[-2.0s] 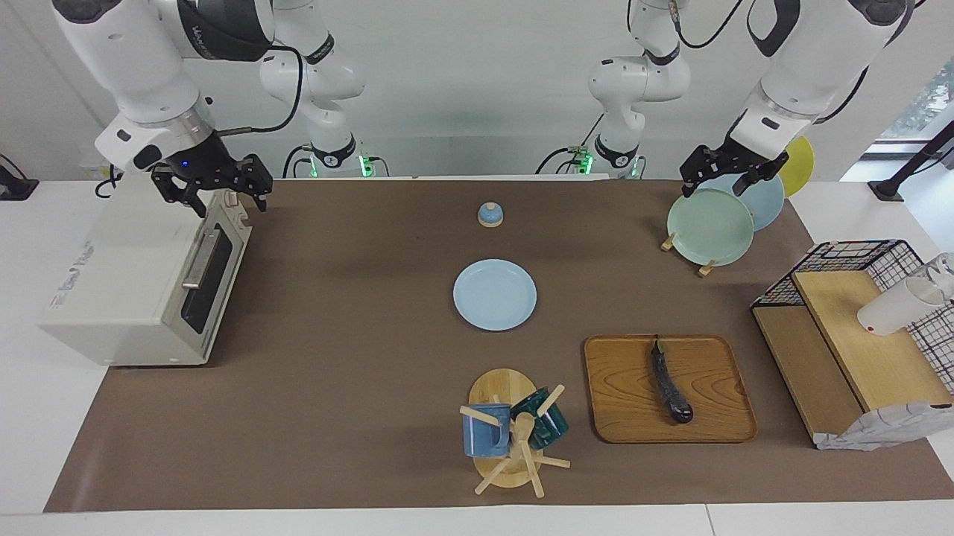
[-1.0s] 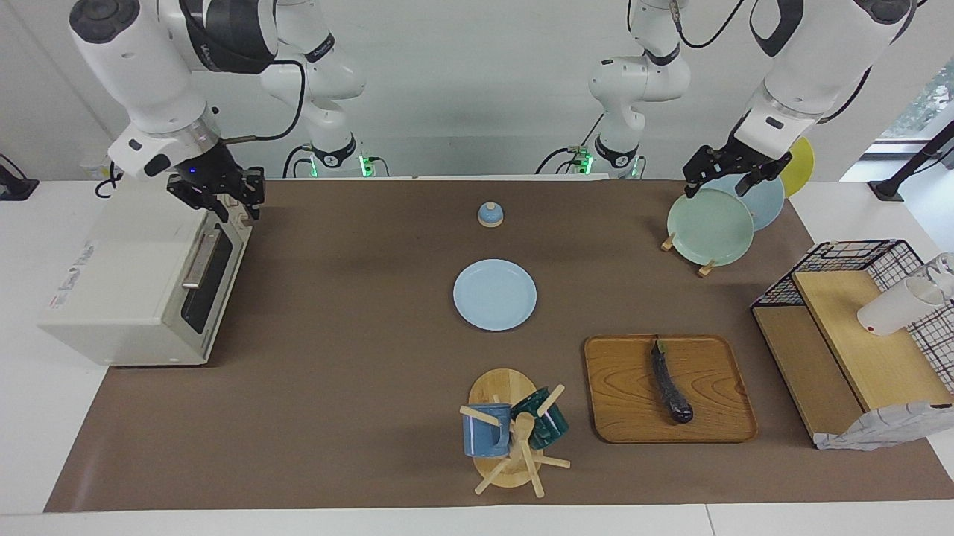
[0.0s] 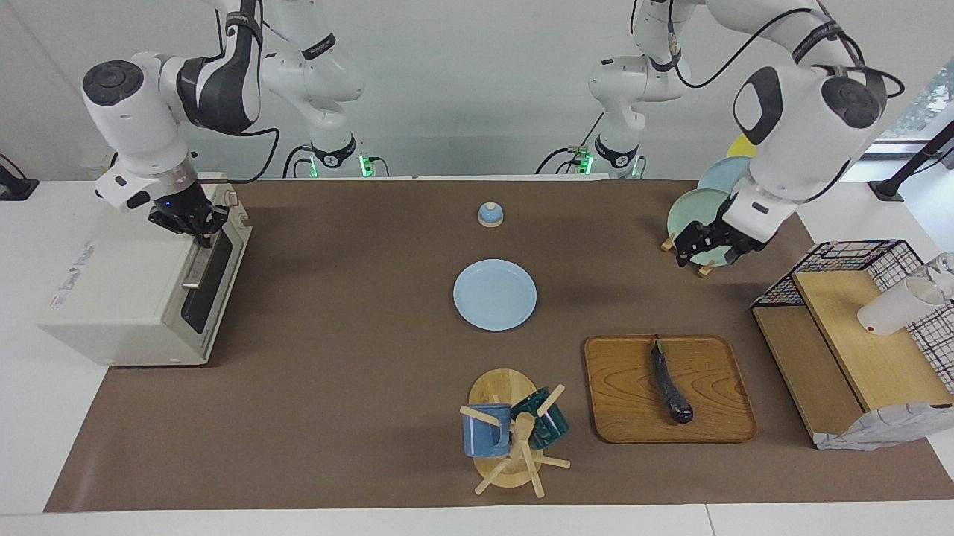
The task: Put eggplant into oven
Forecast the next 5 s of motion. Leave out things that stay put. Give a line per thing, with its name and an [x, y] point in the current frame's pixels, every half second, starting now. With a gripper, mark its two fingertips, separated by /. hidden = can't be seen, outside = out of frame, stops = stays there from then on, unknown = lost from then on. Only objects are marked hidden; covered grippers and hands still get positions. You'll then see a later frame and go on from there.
dark purple eggplant: [671, 384] [671, 384] [671, 384] [671, 384] [672, 385] [652, 327] [591, 290] [527, 291] [501, 297] [491, 297] [486, 296]
oven door with glass window: [210, 278] [215, 280] [244, 297] [256, 302] stops
robot's left gripper: [682, 272]/[726, 268] [650, 345]/[691, 342] [640, 362]/[681, 363] [639, 361]/[676, 363] [652, 364]/[664, 365] [646, 306]/[658, 306] [543, 263]/[555, 263] [488, 278]/[499, 279] [487, 281]/[506, 282] [602, 289]/[643, 286] [674, 291]/[715, 289]
robot's right gripper: [205, 244]/[206, 244] [246, 255]/[246, 255] [294, 292]/[295, 292] [303, 302]/[303, 302] [327, 291]/[327, 291] [349, 287]/[350, 287] [347, 287]/[363, 286] [344, 288]/[366, 286] [344, 287]/[369, 285] [407, 271]/[434, 268] [531, 267]/[552, 263]

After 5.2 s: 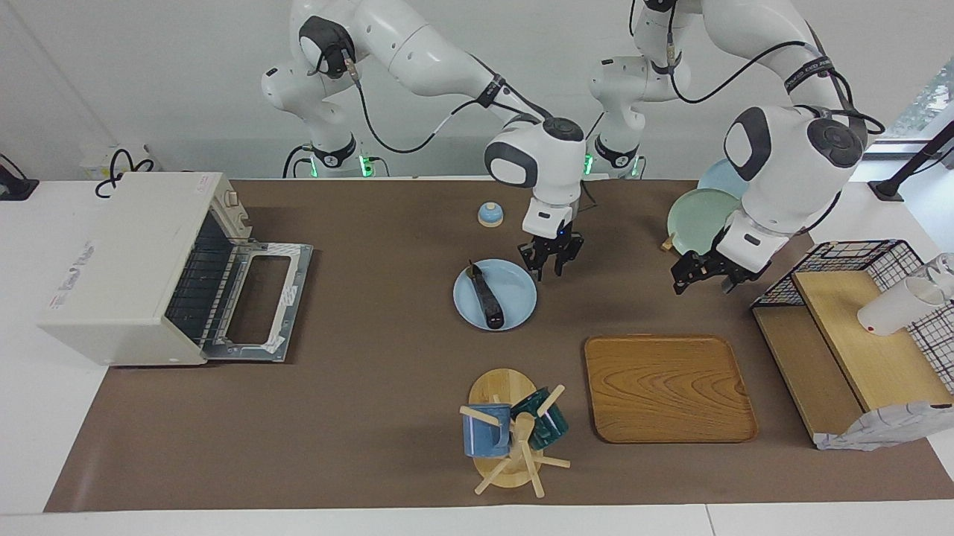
dark purple eggplant: [486, 296] [486, 296] [486, 296] [460, 293] [349, 277] [230, 269] [192, 277] [205, 277] stops
light blue plate: [495, 295] [495, 295] [495, 294] [471, 291] [364, 277] [246, 268] [209, 275] stops
robot's left gripper: [682, 291]/[726, 289] [700, 261]/[749, 259] [692, 227]/[740, 225] [702, 211]/[753, 209] [715, 205]/[766, 202] stops
robot's right gripper: [539, 281]/[557, 276] [529, 283]/[545, 279] [525, 282]/[537, 278] [513, 280]/[514, 280] [404, 279]/[405, 279] [277, 263]/[278, 264] [247, 273]/[248, 273] [239, 272]/[260, 271] [289, 271]/[296, 270] [318, 297]/[318, 297] [312, 299]/[313, 299]

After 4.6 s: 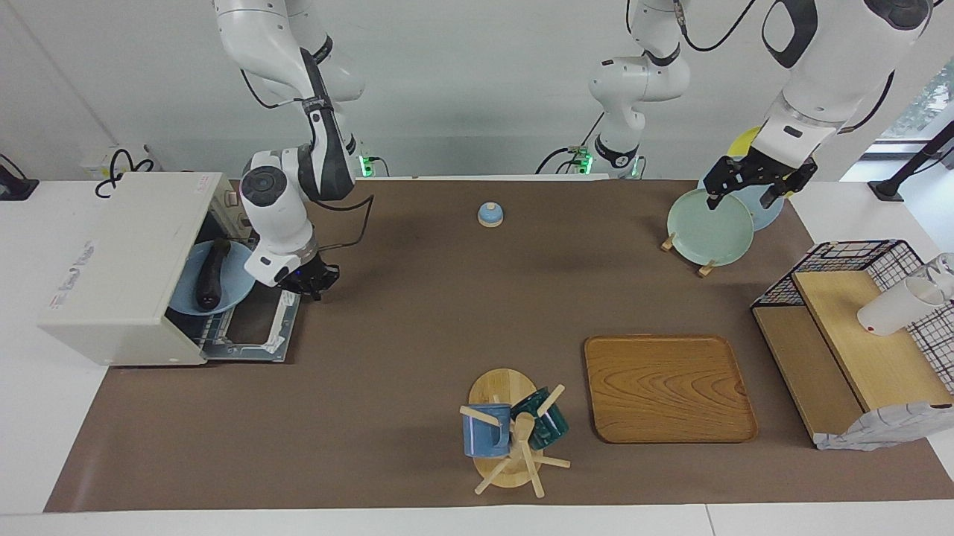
dark purple eggplant: [210, 277] [209, 277] [197, 277] [189, 277] hidden hidden hidden hidden hidden hidden hidden
light blue plate: [210, 277] [209, 277] [197, 274] [183, 272] [171, 271] stops
oven door with glass window: [258, 302] [256, 302] [243, 295] [226, 286] [211, 278] stops
robot's right gripper: [317, 299]/[317, 299] [309, 300]/[309, 300] [301, 295]/[301, 295] [244, 267]/[244, 266] [196, 253]/[209, 249] [185, 239]/[232, 233] [206, 236]/[261, 232] [209, 223]/[263, 222] [211, 222]/[264, 221] [204, 221]/[257, 222] [203, 221]/[256, 221]

